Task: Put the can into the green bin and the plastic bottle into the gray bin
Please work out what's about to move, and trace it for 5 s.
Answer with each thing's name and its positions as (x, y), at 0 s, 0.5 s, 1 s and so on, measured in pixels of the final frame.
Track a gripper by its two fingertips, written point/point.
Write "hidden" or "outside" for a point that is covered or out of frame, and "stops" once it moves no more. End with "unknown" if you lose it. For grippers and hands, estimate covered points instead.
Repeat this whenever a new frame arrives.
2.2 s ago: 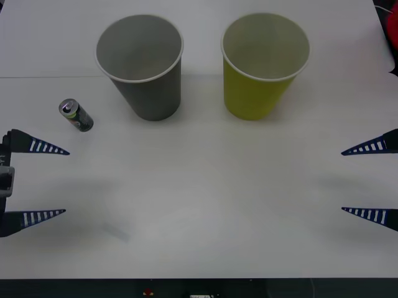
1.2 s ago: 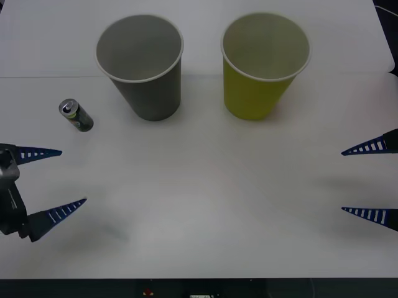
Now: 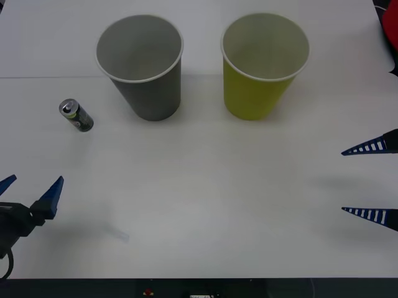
small dark drink can: (76, 115) (76, 115) (76, 115) (76, 115) (76, 115) (78, 115) (81, 113) (84, 112) (82, 114) (62, 121) (56, 134)
robot's left gripper: (59, 180)/(16, 179) (71, 168)/(32, 168) (83, 148)/(47, 148) (91, 130)/(56, 131) (100, 118)/(67, 120) (102, 111)/(69, 114) (92, 110)/(80, 111) (90, 111)/(88, 111) (89, 114)/(87, 113) (71, 120)/(69, 120) (57, 145)/(55, 144)

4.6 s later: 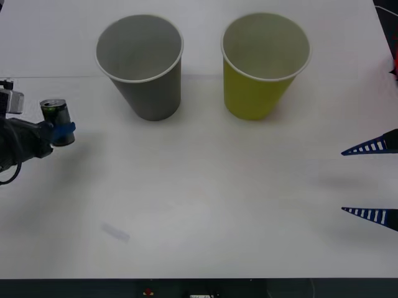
small dark drink can: (58, 123) (55, 137) (53, 151) (84, 118) (120, 79) (162, 51) (212, 36) (258, 23) (259, 46) (260, 69) (261, 86)
robot's left gripper: (68, 125)/(66, 125) (59, 149)/(57, 148) (67, 159)/(65, 158) (92, 140)/(90, 138) (124, 93)/(123, 91) (176, 48)/(175, 47) (227, 29)/(226, 27) (262, 24)/(259, 23) (273, 31)/(257, 19) (282, 36)/(251, 11) (248, 44)/(226, 15)

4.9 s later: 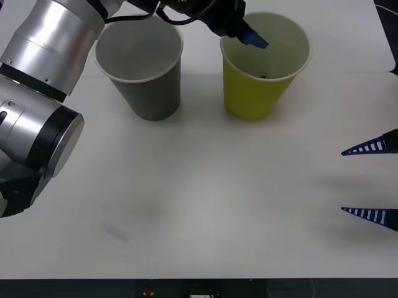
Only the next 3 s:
robot's left gripper: (260, 40)/(235, 13) (214, 53)/(201, 19) (182, 84)/(175, 40) (151, 129)/(145, 81) (128, 167)/(123, 117) (105, 190)/(100, 139) (96, 199)/(91, 148)

